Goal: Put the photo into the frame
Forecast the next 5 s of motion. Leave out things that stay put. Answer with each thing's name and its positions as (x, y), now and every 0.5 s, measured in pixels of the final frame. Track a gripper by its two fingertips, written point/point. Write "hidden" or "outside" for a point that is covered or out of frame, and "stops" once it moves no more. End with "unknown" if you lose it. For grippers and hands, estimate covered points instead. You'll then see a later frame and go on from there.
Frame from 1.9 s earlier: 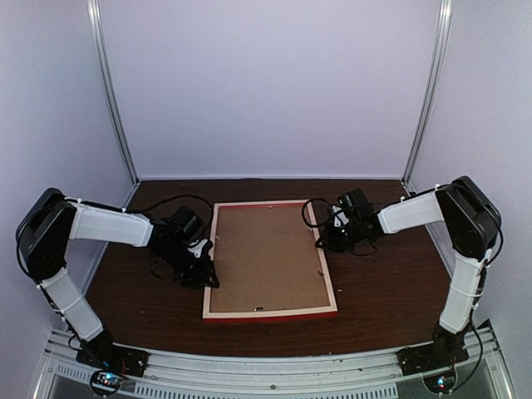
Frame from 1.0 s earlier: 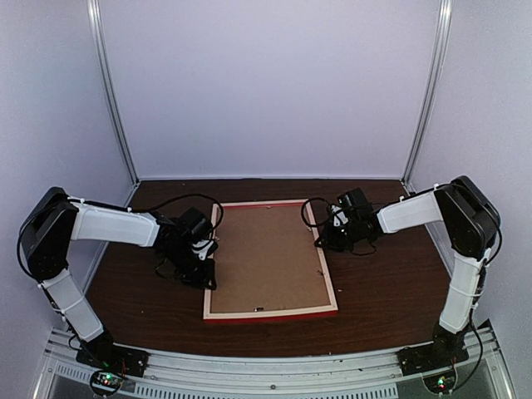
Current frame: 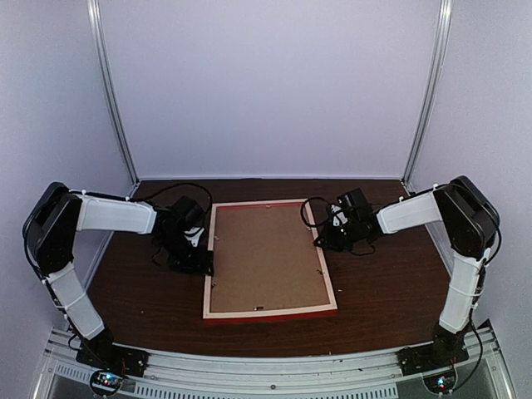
wooden picture frame with brown backing: (265, 256) (265, 258) (263, 263) (261, 270) stops
robot's left gripper: (192, 273)/(213, 274) (207, 262)/(217, 263) (207, 261)/(213, 262) (202, 268)/(207, 268) stops
robot's right gripper: (316, 246)/(320, 247) (315, 248)/(319, 249) (311, 253)/(325, 256) (311, 246)/(328, 248) (311, 248)/(326, 249) (311, 251)/(326, 251) (314, 252)/(322, 252) (311, 248)/(321, 249) (309, 248)/(321, 249) (312, 260)/(327, 261) (315, 263)/(321, 263)

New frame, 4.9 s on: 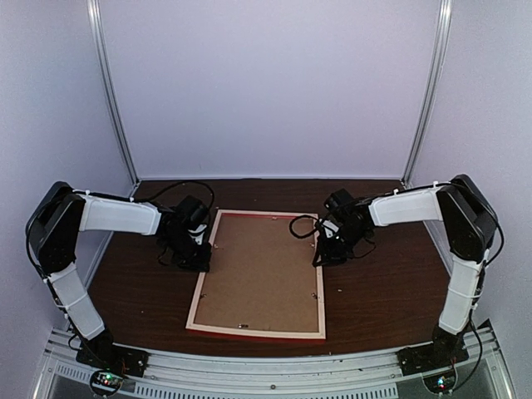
robot's right gripper: (315, 265)/(322, 265) (310, 253)/(322, 253) (315, 270)/(333, 268) (317, 280)/(330, 278) (316, 284)/(329, 281) (319, 285)/(329, 282) (319, 285)/(328, 283) (318, 282)/(328, 280) (319, 283)/(329, 281) (318, 286)/(328, 283) (315, 286)/(327, 283)

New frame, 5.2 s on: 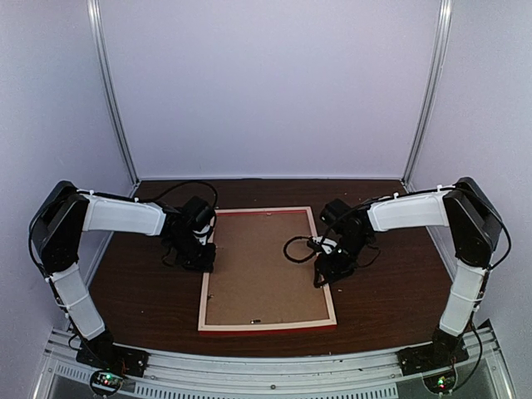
robot's right gripper: (316, 286)/(327, 283) (317, 276)/(329, 274) (323, 280)/(335, 278) (325, 281)/(337, 278) (324, 282)/(336, 279) (323, 283)/(339, 279) (323, 284)/(342, 280) (322, 286)/(343, 282) (322, 284)/(343, 280) (320, 289)/(341, 284) (321, 290)/(341, 285)

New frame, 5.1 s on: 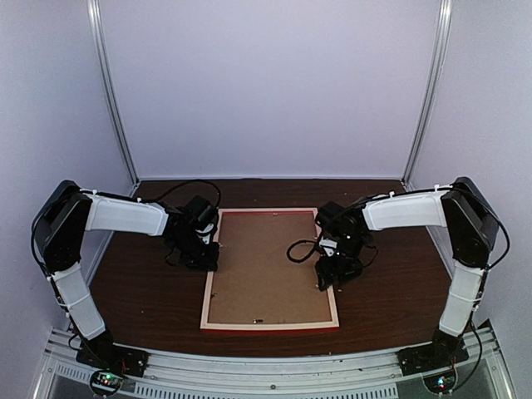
robot's left gripper: (210, 269)/(217, 270) (210, 269)/(217, 270) (210, 269)/(217, 270) (210, 269)/(217, 270) (210, 269)/(217, 270) (210, 269)/(218, 269) (205, 268)/(229, 270) (204, 236)/(230, 238) (207, 223)/(229, 228) (219, 224)/(232, 229) (226, 225)/(230, 227)
robot's right gripper: (320, 289)/(339, 284) (316, 284)/(333, 280) (319, 281)/(331, 279) (322, 280)/(331, 279) (323, 280)/(330, 279) (320, 280)/(331, 278) (325, 276)/(331, 275) (328, 259)/(333, 257) (330, 257)/(335, 253) (330, 251)/(339, 246) (336, 240)/(347, 238)

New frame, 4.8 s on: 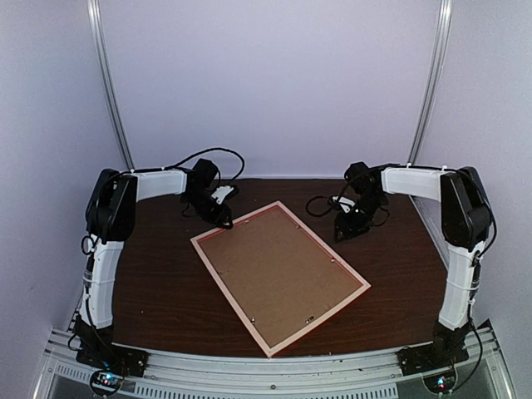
robot's left gripper: (224, 224)/(231, 227) (217, 229)/(222, 230) (199, 253)/(205, 253) (202, 277)/(215, 278) (188, 277)/(214, 281) (199, 260)/(222, 263) (201, 264)/(217, 266) (204, 261)/(216, 262) (206, 262)/(214, 262) (206, 265)/(214, 264) (205, 268)/(215, 267)
robot's right gripper: (336, 242)/(346, 239) (338, 241)/(351, 241) (345, 245)/(364, 246) (349, 261)/(362, 263) (351, 257)/(357, 257) stops

